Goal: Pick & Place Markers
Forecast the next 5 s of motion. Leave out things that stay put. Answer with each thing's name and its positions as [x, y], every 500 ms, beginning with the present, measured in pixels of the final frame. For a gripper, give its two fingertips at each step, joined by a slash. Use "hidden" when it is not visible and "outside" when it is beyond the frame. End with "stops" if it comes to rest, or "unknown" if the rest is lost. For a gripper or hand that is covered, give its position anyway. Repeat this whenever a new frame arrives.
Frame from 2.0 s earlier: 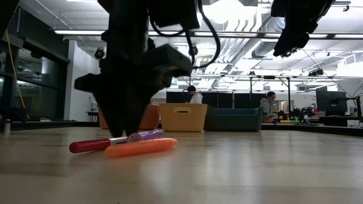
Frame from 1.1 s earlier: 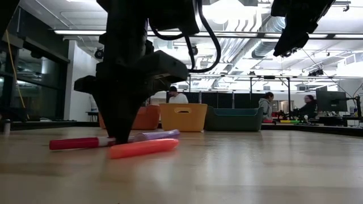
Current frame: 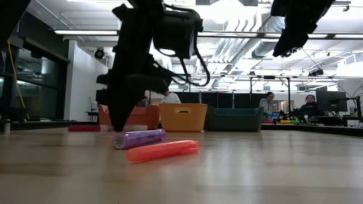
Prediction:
red-capped marker: [108, 129] [125, 102] [131, 93] [132, 94] [135, 97] hidden hidden hidden hidden hidden hidden
purple marker: [140, 138] [148, 138] [155, 138] [147, 138] [146, 138] [154, 138] [151, 138] [147, 138] [155, 138] [146, 138] [149, 138]
robot's left gripper: [114, 130]/[115, 131] [129, 103]/[129, 103] [138, 91]/[138, 91] [137, 96]/[137, 96] [140, 102]/[139, 102] [130, 113]/[129, 114] [130, 112]/[128, 113] [123, 98]/[123, 99] [127, 78]/[130, 78] [130, 65]/[136, 64] [129, 70]/[145, 66]
robot's right gripper: [275, 52]/[274, 56] [273, 51]/[273, 55] [273, 52]/[273, 56] [271, 53]/[273, 57] [266, 51]/[269, 55] [264, 49]/[267, 53] [264, 50]/[267, 53] [265, 49]/[267, 53] [267, 51]/[268, 54] [273, 53]/[273, 57] [273, 52]/[273, 56]

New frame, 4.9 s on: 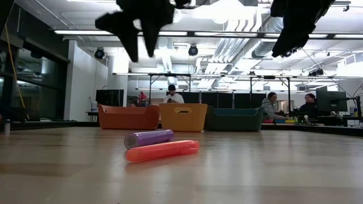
purple marker: [149, 138] [152, 138] [146, 138] [150, 138] [155, 138] [156, 138] [158, 138] [170, 128] [212, 74] [227, 15] [231, 8]
robot's left gripper: [133, 64]/[147, 60] [144, 95]/[163, 91] [143, 104]/[162, 101] [140, 118]/[160, 116] [141, 134]/[162, 134] [135, 146]/[152, 148] [135, 156]/[137, 158] [156, 140]/[158, 141] [208, 78]/[211, 77] [221, 20]/[224, 19] [228, 11]/[231, 9]
robot's right gripper: [273, 52]/[273, 56] [273, 53]/[273, 57] [274, 53]/[274, 57] [274, 53]/[274, 57] [275, 53]/[275, 57] [276, 54]/[276, 58] [278, 56]/[278, 59] [279, 54]/[279, 59] [269, 42]/[268, 48] [248, 19]/[247, 25] outside

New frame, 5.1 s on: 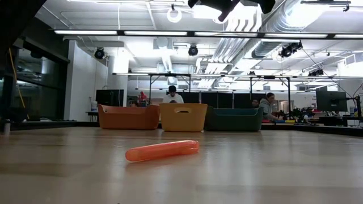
purple marker: [231, 7] [231, 7] [232, 7] [233, 7] [237, 18] [238, 46] [232, 76] [231, 94] [235, 109] hidden hidden
robot's left gripper: [229, 11]/[231, 9] [228, 12]/[231, 10] [229, 11]/[232, 9] [230, 10]/[233, 8] [213, 20]/[221, 16] [174, 27]/[177, 27] [169, 46]/[172, 45] [150, 57]/[154, 53] [145, 46]/[147, 38] [143, 46]/[143, 36] [142, 57]/[141, 45]
robot's right gripper: outside [240, 12]/[240, 18] outside outside [236, 7]/[236, 10] [231, 37]/[232, 39] [225, 75]/[226, 75] [228, 95]/[228, 95] [235, 112]/[234, 112] [234, 112]/[235, 110] [230, 83]/[234, 83]

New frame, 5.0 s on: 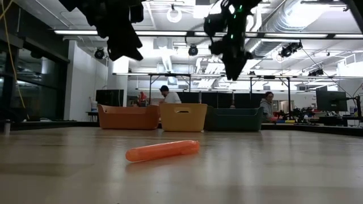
orange highlighter: [162, 151] [162, 151] [162, 151] [162, 151] [162, 151] [162, 151] [164, 151] [180, 153] [216, 156] stops
robot's left gripper: [142, 57]/[141, 45] [138, 74]/[142, 62] [156, 90]/[166, 82] [152, 87]/[166, 78] [146, 103]/[163, 91] [148, 111]/[167, 103] [148, 111]/[168, 103] [157, 130]/[180, 127] [158, 130]/[181, 127] [196, 94]/[231, 78] [192, 95]/[227, 82]
robot's right gripper: [230, 83]/[234, 83] [237, 42]/[240, 44] outside [284, 19]/[278, 30] [292, 43]/[286, 52] [299, 50]/[292, 60] [309, 47]/[299, 58] stops

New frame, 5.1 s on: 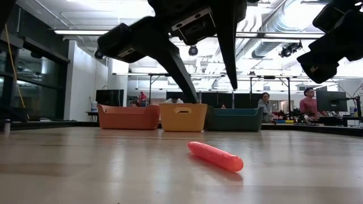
orange highlighter: [216, 156] [216, 156] [216, 156] [225, 157] [236, 158] [236, 159] [192, 158] [136, 155] [130, 154] stops
robot's left gripper: [194, 94]/[230, 79] [206, 88]/[244, 71] [181, 91]/[221, 80] [191, 98]/[228, 88] [183, 141]/[222, 132] [184, 173]/[228, 164] [126, 178]/[174, 178] [68, 169]/[111, 178] [92, 170]/[119, 178] [122, 171]/[143, 179] [129, 175]/[147, 186]

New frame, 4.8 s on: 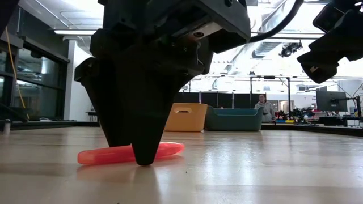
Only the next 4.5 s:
orange highlighter: [130, 154] [130, 154] [128, 152] [129, 152] [133, 152] [182, 126] [213, 90] [204, 73] [189, 87] hidden
robot's left gripper: [134, 168]/[155, 176] [122, 174]/[139, 185] [120, 177]/[122, 178] [123, 180]/[125, 181] [133, 172]/[136, 173] [183, 137]/[186, 137] [212, 89]/[214, 88] [200, 72]/[202, 71] [185, 89]/[186, 89] [181, 102]/[184, 102]

